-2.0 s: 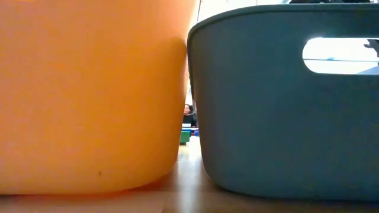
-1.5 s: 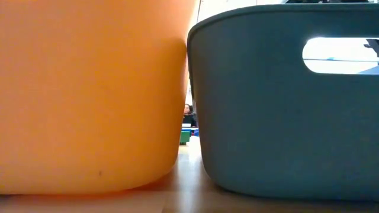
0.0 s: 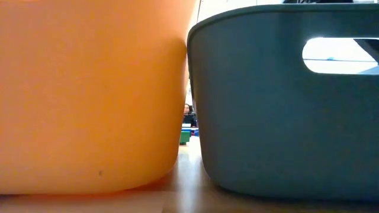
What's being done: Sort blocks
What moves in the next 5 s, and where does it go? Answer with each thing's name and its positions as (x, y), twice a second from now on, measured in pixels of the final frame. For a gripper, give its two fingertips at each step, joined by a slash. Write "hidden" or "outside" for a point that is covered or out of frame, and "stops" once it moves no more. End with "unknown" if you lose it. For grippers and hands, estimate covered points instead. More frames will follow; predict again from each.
black robot gripper: outside outside outside (224, 24)/(220, 17) (206, 9)/(210, 1) (195, 1)/(198, 0) outside outside outside outside (216, 9)/(224, 8)

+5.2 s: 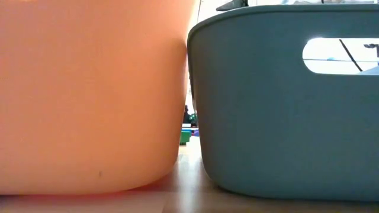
black robot gripper: (216, 9)/(224, 8) (206, 18)/(219, 15) (201, 19)/(216, 14) (202, 10)/(212, 7) (205, 26)/(221, 24) (213, 31)/(229, 30) (209, 28)/(227, 28) (206, 25)/(224, 25) (210, 27)/(227, 27) stops

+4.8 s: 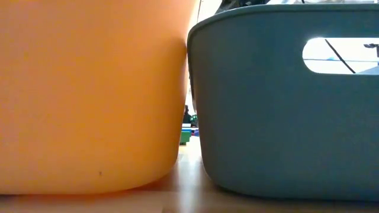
orange plastic bin: (90, 92) (90, 92) (90, 92) (90, 92) (90, 92) (94, 93) (97, 93) (99, 93) stops
black robot gripper: (209, 25)/(226, 25) (213, 27)/(229, 27) (216, 28)/(231, 28) (216, 28)/(231, 28) (216, 28)/(231, 28) (210, 25)/(226, 24) (207, 22)/(222, 20) (209, 19)/(222, 15) (211, 15)/(222, 10) (213, 25)/(225, 24) outside

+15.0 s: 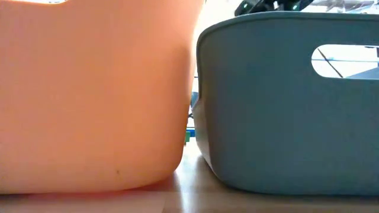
black robot gripper: outside outside outside outside outside outside (330, 79)/(314, 83) outside outside (198, 74)/(212, 76) (194, 101)/(207, 102)

